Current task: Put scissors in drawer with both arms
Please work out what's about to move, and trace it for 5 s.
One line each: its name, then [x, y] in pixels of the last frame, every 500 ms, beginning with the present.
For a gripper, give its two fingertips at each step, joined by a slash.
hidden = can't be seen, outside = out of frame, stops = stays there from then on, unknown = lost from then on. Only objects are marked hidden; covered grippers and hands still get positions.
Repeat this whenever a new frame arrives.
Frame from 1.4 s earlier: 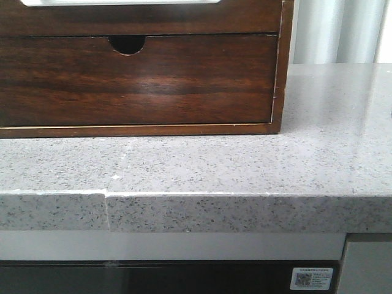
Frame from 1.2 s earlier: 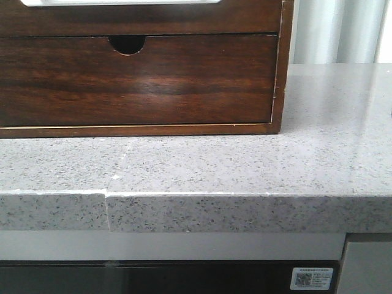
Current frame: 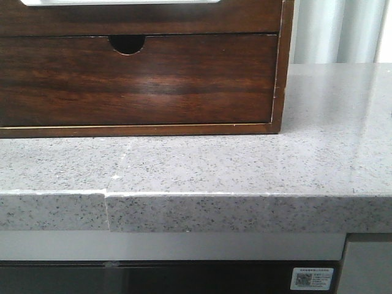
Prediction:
wooden drawer with white handle: [136, 16] [136, 16] [136, 16] [136, 16] [136, 16] [136, 16] [136, 16] [136, 16] [136, 15] [137, 15] [148, 21]
left gripper: outside outside outside outside outside outside outside [59, 31]/[55, 0] [70, 11]/[67, 0] [67, 3]/[67, 0] outside

